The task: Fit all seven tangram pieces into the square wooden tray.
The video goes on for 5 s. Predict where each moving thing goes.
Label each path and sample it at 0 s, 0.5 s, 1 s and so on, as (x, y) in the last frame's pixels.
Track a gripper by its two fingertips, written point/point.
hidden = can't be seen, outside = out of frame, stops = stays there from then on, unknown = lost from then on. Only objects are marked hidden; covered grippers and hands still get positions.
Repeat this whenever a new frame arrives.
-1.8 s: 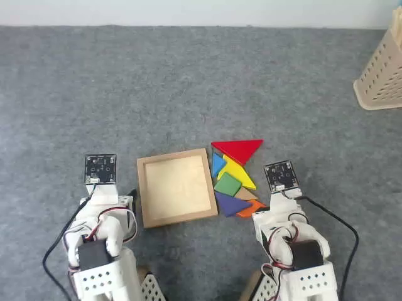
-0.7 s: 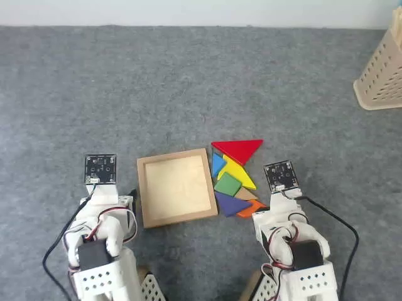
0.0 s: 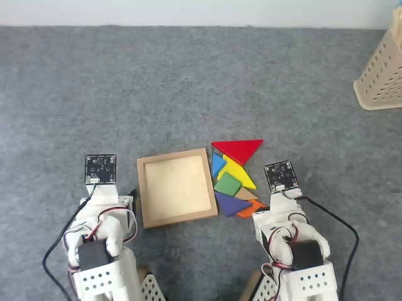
right gripper: (264, 208)/(274, 205) (264, 208)/(274, 205) (264, 208)/(274, 205) (264, 208)/(274, 205) (264, 208)/(274, 205) (264, 208)/(274, 205) (264, 208)/(274, 205) (276, 192)/(286, 190) (297, 166)/(307, 165) (285, 160)/(293, 156) (265, 159)/(272, 150)

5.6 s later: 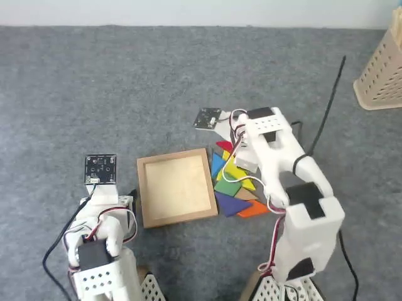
large red triangle: (242, 149) (228, 136) (219, 126) (217, 125) hidden hidden (251, 137) (261, 147) (267, 152) hidden (263, 151)
right gripper: (241, 157)/(246, 144) (238, 151)/(245, 139) (237, 144)/(247, 136) (228, 133)/(240, 128) (210, 132)/(221, 125) (217, 133)/(228, 127) (238, 136)/(251, 131) (251, 147)/(265, 142) (255, 153)/(267, 145) (253, 151)/(264, 142) (252, 149)/(264, 141)

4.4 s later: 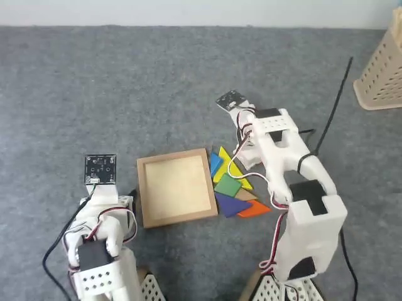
large red triangle: hidden (264, 151) (259, 149) (255, 148) (255, 148) (254, 147) (254, 148) (253, 151) stops
right gripper: (252, 152)/(263, 142) (253, 149)/(265, 141) (248, 146)/(262, 139) (244, 143)/(260, 138) (244, 142)/(261, 137) (244, 142)/(261, 136) (244, 142)/(261, 136) (243, 145)/(261, 140) (243, 149)/(261, 144) (245, 149)/(262, 143) (243, 145)/(261, 142)

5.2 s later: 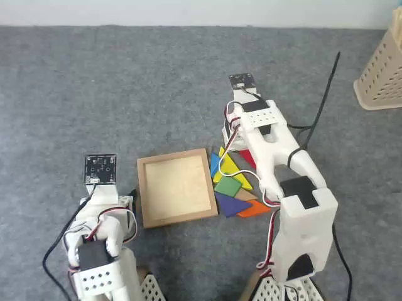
right gripper: (242, 144)/(261, 141) (242, 143)/(261, 141) (242, 143)/(260, 141) (241, 145)/(259, 142) (240, 146)/(257, 143) (241, 147)/(258, 144) (243, 147)/(260, 145) (245, 148)/(261, 145) (204, 164)/(215, 153) (189, 175)/(193, 160) (187, 179)/(189, 163)

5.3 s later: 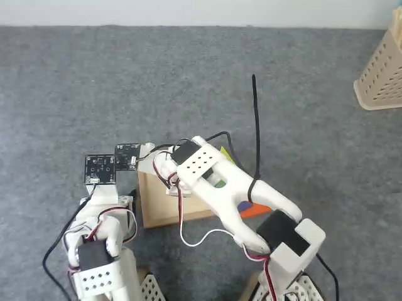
large red triangle: hidden hidden (178, 170) (177, 172) (178, 175) (178, 176) (178, 176) (179, 178) (189, 171) (209, 157) (218, 153)
square wooden tray: (177, 187) (177, 187) (177, 187) (177, 187) (177, 187) (177, 187) (177, 187) (179, 190) (190, 184) (210, 168) (218, 163)
large yellow triangle: (229, 171) hidden hidden (229, 171) hidden hidden hidden hidden hidden (262, 162) (270, 160)
green square: (228, 186) hidden hidden hidden hidden hidden (228, 186) (229, 184) (240, 178) (260, 170) (269, 169)
purple triangle: (231, 204) (231, 204) (231, 204) (231, 204) (231, 204) (231, 204) (231, 204) (233, 204) (241, 200) (252, 197) (254, 198)
orange parallelogram: (253, 209) (253, 209) (253, 209) hidden hidden (253, 209) (253, 209) (254, 209) (256, 212) (259, 216) (259, 217)
right gripper: (186, 180)/(188, 164) (194, 177)/(201, 164) (197, 176)/(207, 164) (195, 175)/(204, 164) (198, 173)/(208, 162) (202, 170)/(211, 160) (200, 169)/(209, 160) (202, 169)/(212, 160) (215, 161)/(226, 154) (238, 150)/(250, 144) (249, 155)/(261, 150)

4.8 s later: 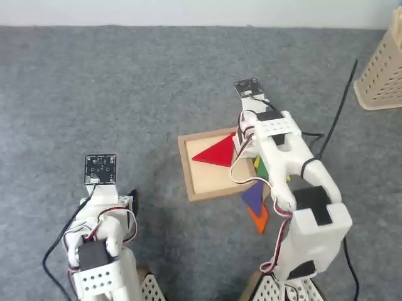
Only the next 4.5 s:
right gripper: (247, 148)/(259, 144) (252, 165)/(263, 160) (256, 183)/(267, 176) (248, 176)/(258, 169) (230, 152)/(242, 147) (223, 137)/(235, 132) (242, 133)/(254, 128) (263, 150)/(276, 145) (264, 154)/(276, 149) (264, 157)/(276, 150)

